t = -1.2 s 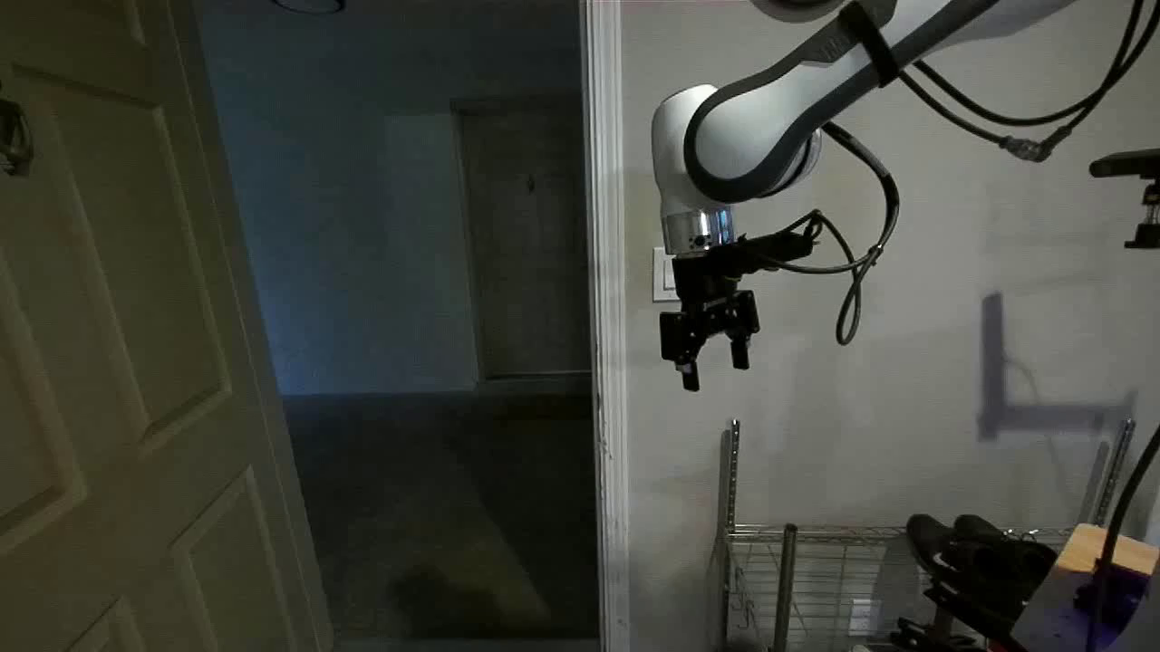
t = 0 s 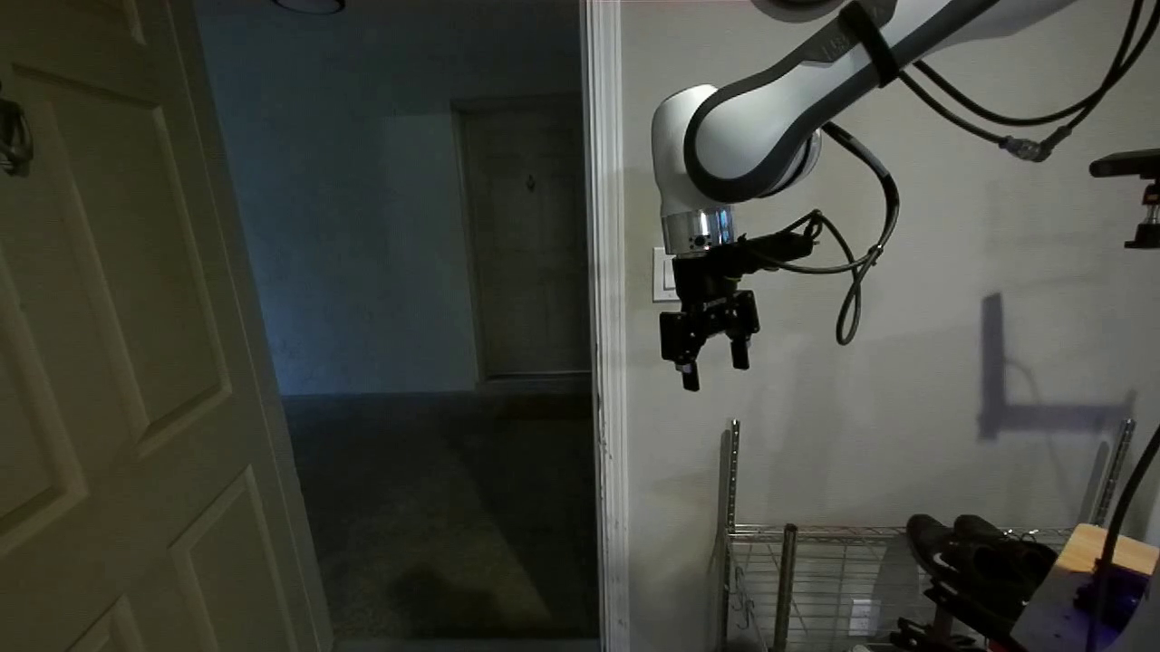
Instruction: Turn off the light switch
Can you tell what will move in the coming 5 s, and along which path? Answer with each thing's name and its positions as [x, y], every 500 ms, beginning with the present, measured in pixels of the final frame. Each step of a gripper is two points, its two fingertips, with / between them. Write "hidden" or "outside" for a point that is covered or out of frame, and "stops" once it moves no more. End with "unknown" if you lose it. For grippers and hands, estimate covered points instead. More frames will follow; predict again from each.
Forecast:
black robot gripper: [692, 388]/[741, 366] [693, 387]/[742, 365] [694, 379]/[738, 362] [691, 361]/[718, 352] [687, 337]/[692, 335] [678, 308]/[684, 306] [674, 296]/[680, 294] [670, 286]/[676, 284] stops

